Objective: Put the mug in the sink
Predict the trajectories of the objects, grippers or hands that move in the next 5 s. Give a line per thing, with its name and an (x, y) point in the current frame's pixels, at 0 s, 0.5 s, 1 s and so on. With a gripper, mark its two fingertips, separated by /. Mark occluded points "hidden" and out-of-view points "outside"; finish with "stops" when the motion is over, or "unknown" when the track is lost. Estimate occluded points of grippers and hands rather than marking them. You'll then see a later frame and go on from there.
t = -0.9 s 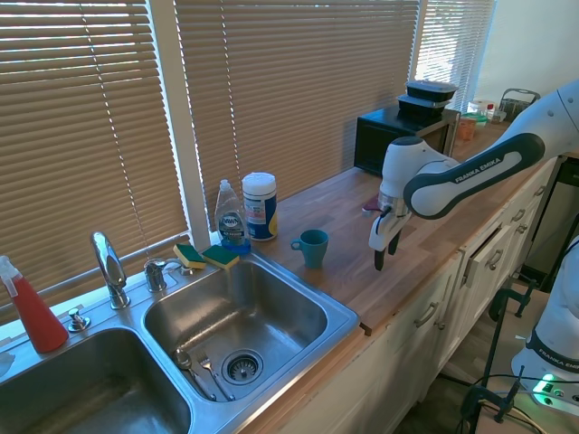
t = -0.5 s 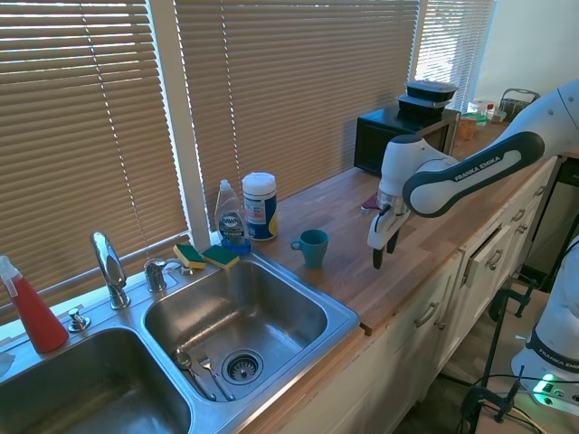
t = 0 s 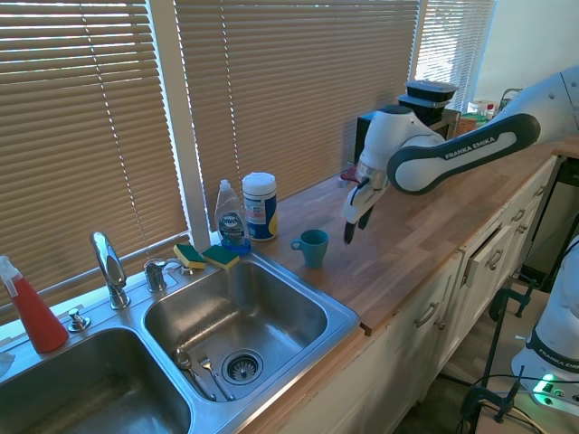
teal mug: (312, 248) (312, 248) (312, 248) (312, 248) (312, 248) (315, 248) (308, 242) (288, 250) (257, 287) (247, 307) (244, 315)
gripper: (361, 231)/(349, 245) (325, 229)/(310, 242) (317, 247)/(301, 260) (316, 257)/(301, 271) (315, 259)/(305, 268) (312, 262)/(308, 265) (306, 257)/(306, 257) (277, 256)/(277, 256) (246, 304)/(246, 304) (238, 329)/(237, 329) (236, 331)/(236, 331)

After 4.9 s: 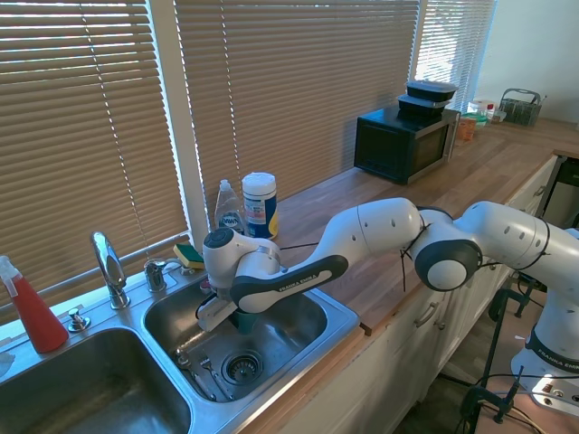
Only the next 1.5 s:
teal mug: (244, 314) (246, 324) (246, 329) (245, 331)
gripper: (236, 330)/(236, 330) (239, 338)/(239, 338) (240, 344)/(239, 344) (239, 338)/(233, 344)

